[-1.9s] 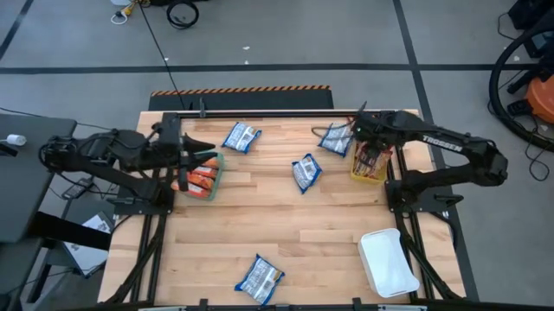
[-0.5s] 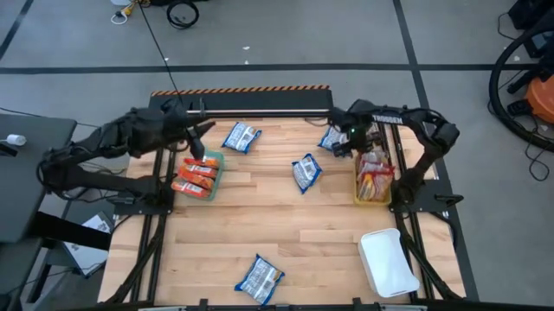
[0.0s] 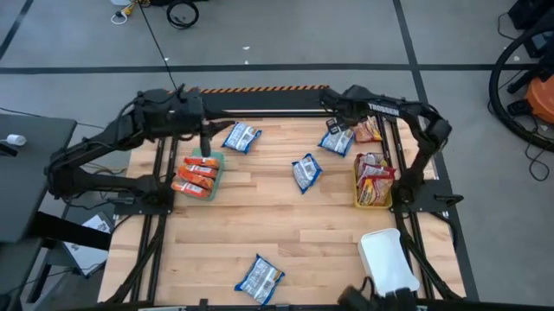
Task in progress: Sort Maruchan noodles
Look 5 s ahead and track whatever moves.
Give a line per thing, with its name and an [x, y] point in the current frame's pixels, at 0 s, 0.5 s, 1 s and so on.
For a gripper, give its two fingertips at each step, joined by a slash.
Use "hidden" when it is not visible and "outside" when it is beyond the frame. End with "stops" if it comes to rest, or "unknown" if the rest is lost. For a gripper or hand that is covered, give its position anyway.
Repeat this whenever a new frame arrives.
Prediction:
blue snack packet: [336, 140] [322, 149] [307, 149] stops
red snack packet: [367, 130] [367, 130] [367, 130] [367, 130] [365, 130] [362, 149] [358, 168] [368, 187] [385, 195] [383, 190] [384, 190]
robot's left gripper: [233, 115]/[235, 122] [239, 119]/[241, 126] [239, 116]/[241, 123] [237, 118]/[238, 124] [233, 123]/[234, 130] [228, 155]/[227, 162] [235, 148]/[235, 155] [255, 167]/[255, 175] stops
robot's right gripper: [349, 126]/[357, 122] [329, 144]/[337, 141] [356, 136]/[363, 129] [360, 144]/[365, 137] [358, 132]/[358, 132] [349, 120]/[349, 120] [353, 155]/[353, 155] [380, 196]/[380, 196] [386, 198]/[386, 198] [386, 195]/[386, 195] [392, 197]/[392, 197]

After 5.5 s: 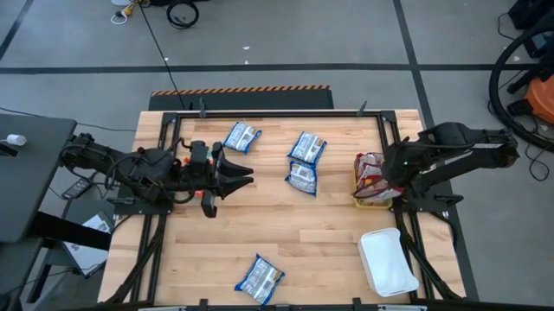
robot's left gripper: [253, 172]/[253, 180] [253, 173]/[252, 180] [246, 169]/[246, 177] [242, 164]/[245, 170] [257, 212]/[258, 219] [265, 244]/[266, 251] [251, 243]/[253, 250] [250, 256]/[251, 269] [243, 295]/[241, 309] [254, 280]/[251, 291] [248, 288]/[242, 300]
robot's right gripper: [388, 190]/[388, 190] [393, 195]/[393, 195] [383, 193]/[383, 193] [371, 183]/[370, 181] [371, 178]/[371, 170] [375, 212]/[375, 204] [366, 205]/[369, 199] [335, 196]/[338, 189] [307, 232]/[308, 224] [308, 237]/[310, 229] [315, 250]/[316, 241]

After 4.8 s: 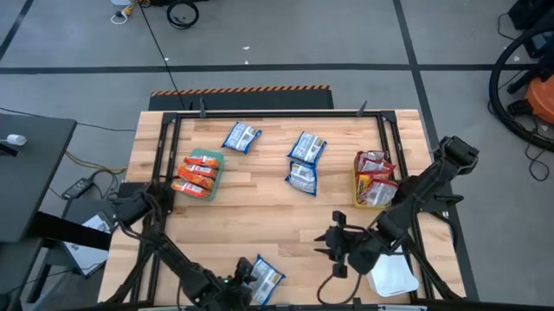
blue snack packet: [260, 279] [261, 279] [274, 270] [294, 249] [294, 215] [296, 216] [299, 222] [351, 251] [383, 238] [374, 237] [370, 235]
robot's left gripper: [256, 281]/[251, 291] [250, 284]/[243, 293] [262, 267]/[260, 273] [277, 249]/[277, 250] [287, 227]/[287, 227] [294, 225]/[294, 225] [294, 226]/[294, 231] [275, 242]/[272, 258] [284, 245]/[281, 262] [296, 241]/[294, 257] [307, 250]/[306, 265]
robot's right gripper: [315, 250]/[315, 241] [314, 247]/[315, 238] [315, 249]/[315, 240] [308, 249]/[307, 239] [301, 237]/[297, 219] [299, 229]/[293, 217] [299, 226]/[298, 226] [347, 250]/[347, 249] [384, 236]/[384, 235] [367, 232]/[367, 232] [365, 232]/[366, 230]

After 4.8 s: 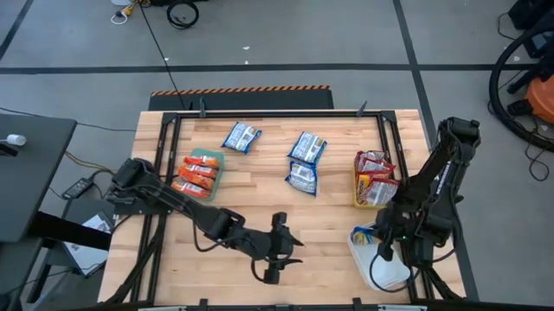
blue snack packet: [301, 178] [301, 178] [301, 178] [302, 178] [303, 180] [305, 183] [305, 182] [306, 181] [324, 206] [370, 246] [383, 250]
robot's left gripper: [303, 245]/[302, 261] [311, 246]/[310, 260] [316, 211]/[319, 223] [298, 166]/[301, 176] [296, 178]/[300, 187] [282, 166]/[287, 175] [285, 174]/[290, 183] [280, 176]/[284, 185] [276, 186]/[281, 197] [296, 231]/[297, 246] [301, 235]/[303, 249]
robot's right gripper: [366, 232]/[367, 230] [378, 230]/[379, 226] [382, 225]/[383, 220] [353, 205]/[358, 197] [322, 193]/[329, 186] [312, 191]/[320, 184] [313, 188]/[321, 181] [313, 184]/[314, 183] [332, 193]/[332, 193] [390, 252]/[389, 251] [394, 245]/[394, 245]

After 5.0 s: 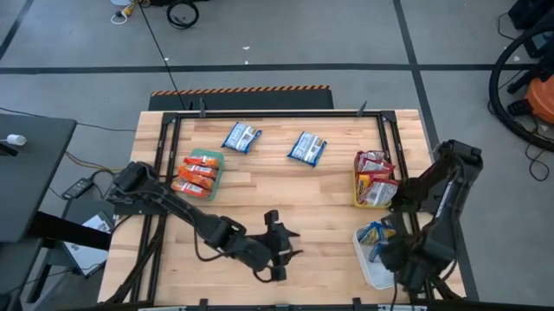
blue snack packet: [307, 149] [307, 149] [307, 149] [307, 149] [306, 145] [303, 146] [320, 217] [388, 263] [383, 257] stops
robot's left gripper: [301, 235]/[303, 249] [266, 197]/[270, 209] [271, 221]/[272, 233] [260, 244]/[260, 256] [260, 258]/[259, 271] [250, 253]/[249, 267] [252, 242]/[254, 256] [270, 245]/[271, 260] [281, 238]/[284, 251] [284, 223]/[287, 235] [288, 179]/[294, 188]
robot's right gripper: [394, 245]/[394, 245] [385, 239]/[382, 233] [336, 200]/[339, 185] [305, 169]/[308, 156] [304, 159]/[306, 150] [302, 155]/[302, 155] [326, 217]/[326, 216] [392, 265]/[392, 265] [386, 262]/[386, 261] [387, 246]/[385, 241] [355, 225]/[353, 219]

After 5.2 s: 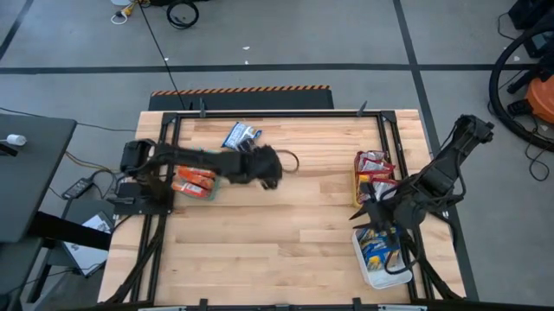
blue snack packet: [241, 137] [241, 137] [264, 143] [286, 149] [307, 176] [313, 190] [309, 194] [320, 195] [356, 247] [370, 259] [374, 262]
robot's left gripper: [266, 155]/[271, 163] [236, 143]/[238, 155] [236, 141]/[236, 150] [272, 149]/[272, 150] [302, 179]/[302, 180] [313, 187]/[313, 188] [313, 193]/[313, 194] [291, 182]/[291, 193] [297, 192]/[296, 204] [300, 192]/[299, 205] [299, 196]/[299, 208]
robot's right gripper: [354, 229]/[351, 221] [351, 228]/[348, 217] [347, 221]/[343, 210] [337, 204]/[335, 192] [326, 187]/[325, 169] [316, 203]/[309, 183] [310, 198]/[306, 187] [318, 201]/[316, 192] [356, 258]/[351, 251] [370, 273]/[367, 264] [369, 271]/[368, 260]

